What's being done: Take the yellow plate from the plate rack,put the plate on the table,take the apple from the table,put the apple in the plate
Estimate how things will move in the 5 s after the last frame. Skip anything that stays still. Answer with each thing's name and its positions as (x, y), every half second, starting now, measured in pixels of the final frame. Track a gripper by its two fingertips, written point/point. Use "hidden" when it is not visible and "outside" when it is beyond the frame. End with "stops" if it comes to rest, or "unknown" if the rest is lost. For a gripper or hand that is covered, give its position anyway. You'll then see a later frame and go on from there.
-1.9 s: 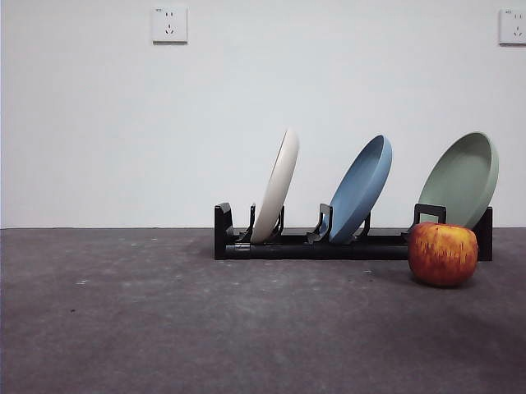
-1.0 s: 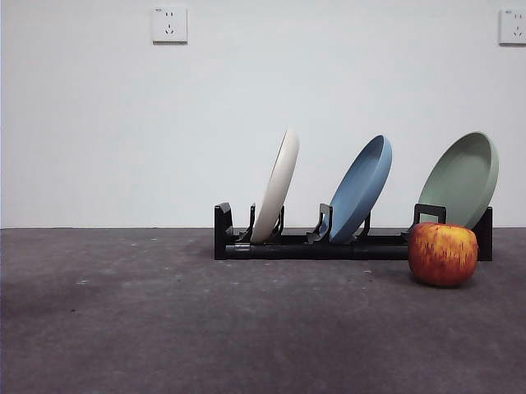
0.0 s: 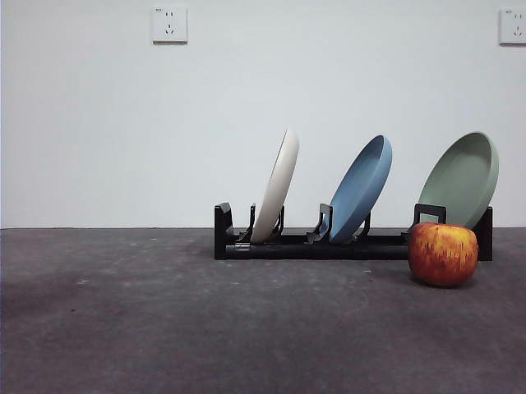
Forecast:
cream plate: (275, 186) (275, 186) (275, 186) (274, 186) (274, 186) (262, 135) (259, 114) (271, 223) (281, 288) stops
left gripper: outside outside (251, 102)/(297, 71) (268, 149)/(296, 135) (284, 159)/(295, 155) (279, 97)/(284, 96) (286, 89)/(290, 85) (299, 238)/(305, 228) (306, 329)/(312, 311) outside outside

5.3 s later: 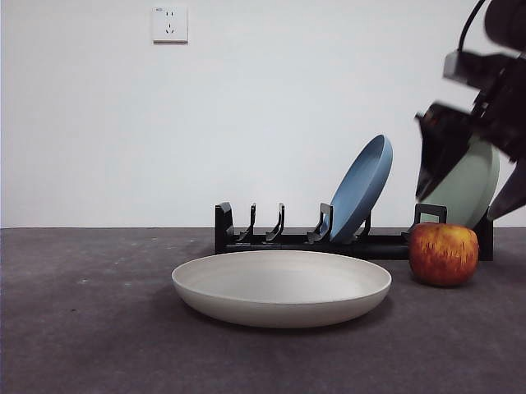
red-yellow apple: (443, 254) (443, 254) (423, 203) (360, 194) (296, 260) stops
right gripper: (418, 199)/(489, 218) (406, 251)/(471, 252) (389, 206)/(451, 208) (326, 198)/(387, 198) (261, 268)/(323, 259) (258, 265)/(326, 255) (270, 220)/(348, 218) (355, 101)/(432, 138) (441, 14)/(515, 88) outside outside

